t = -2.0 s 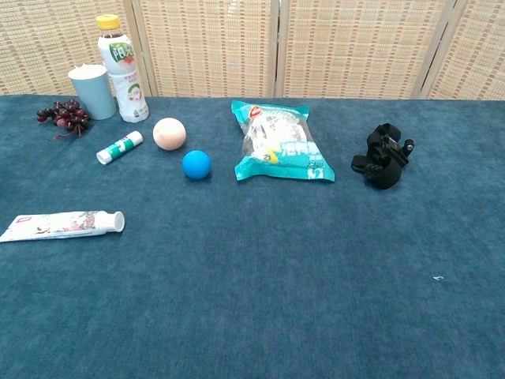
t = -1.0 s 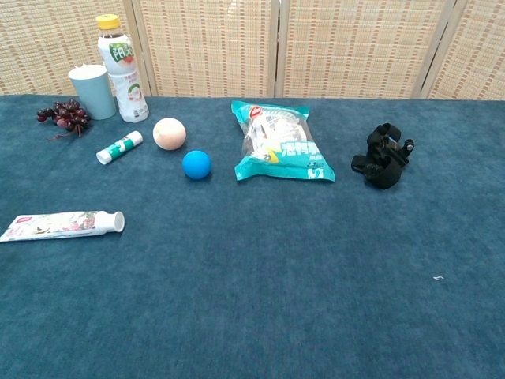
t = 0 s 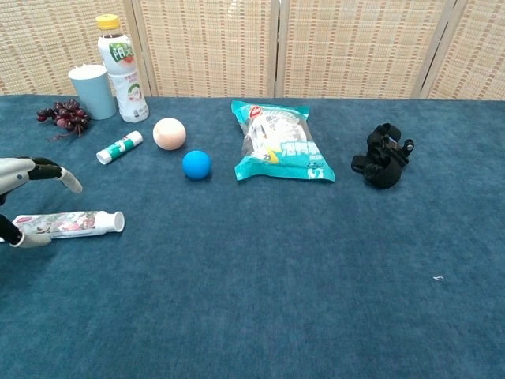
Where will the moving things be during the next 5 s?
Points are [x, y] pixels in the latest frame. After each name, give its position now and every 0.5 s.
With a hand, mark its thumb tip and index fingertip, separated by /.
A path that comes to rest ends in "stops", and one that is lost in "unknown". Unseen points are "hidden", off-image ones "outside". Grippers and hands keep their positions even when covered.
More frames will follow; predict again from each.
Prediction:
floral white toothpaste tube: [63, 225] [65, 223] [66, 220] [66, 220] [65, 217] [68, 198] [74, 168] [122, 135] [152, 118] [169, 118] [173, 119]
left robot hand: [50, 239]/[80, 191] [53, 236]/[77, 198] [60, 239]/[81, 206] [67, 235]/[86, 208] [68, 228]/[82, 206] [70, 207]/[82, 187] [80, 176]/[88, 154] [124, 144]/[136, 120] [153, 128]/[162, 102] [175, 127]/[181, 101] [180, 129]/[186, 103]
right robot hand: outside outside outside outside outside outside outside [457, 88]/[403, 13] [365, 105]/[311, 54] [309, 125]/[262, 81] [286, 135]/[244, 94]

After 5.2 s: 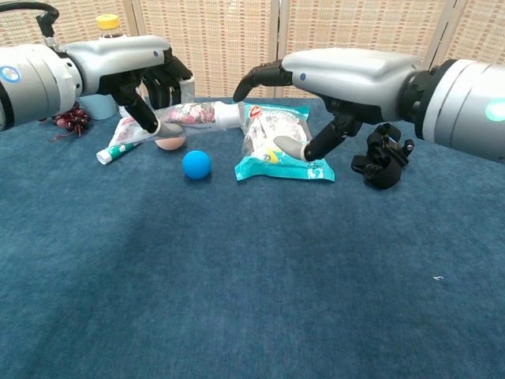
floral white toothpaste tube: [174, 120] [176, 123] [173, 123] [169, 121] [167, 119] [166, 116] [164, 110] [163, 105] [164, 102] [155, 108] [127, 137]
left robot hand: [182, 130]/[188, 104] [186, 132]/[191, 108] [185, 131]/[190, 107] [183, 129]/[187, 106] [183, 127]/[187, 104] [183, 125]/[187, 102] [184, 120]/[186, 97] [184, 116]/[186, 92] [186, 114]/[188, 89] [178, 119]/[181, 95] [145, 145]/[149, 123]
right robot hand: [275, 140]/[235, 100] [268, 146]/[230, 109] [267, 150]/[232, 116] [272, 150]/[237, 118] [276, 152]/[241, 120] [281, 154]/[247, 124] [282, 156]/[251, 127] [279, 154]/[255, 137] [275, 154]/[254, 134] [286, 145]/[258, 112] [336, 110]/[301, 65]

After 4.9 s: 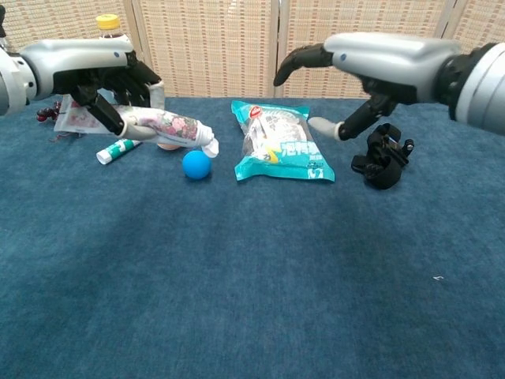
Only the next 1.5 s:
floral white toothpaste tube: [134, 125] [114, 170] [128, 215] [123, 219]
left robot hand: [155, 133]/[158, 111] [122, 174]/[129, 155] [100, 187]/[121, 168] [71, 163]/[102, 124]
right robot hand: [310, 121]/[276, 84] [401, 86]/[363, 21] [449, 87]/[411, 21] [503, 88]/[469, 22]

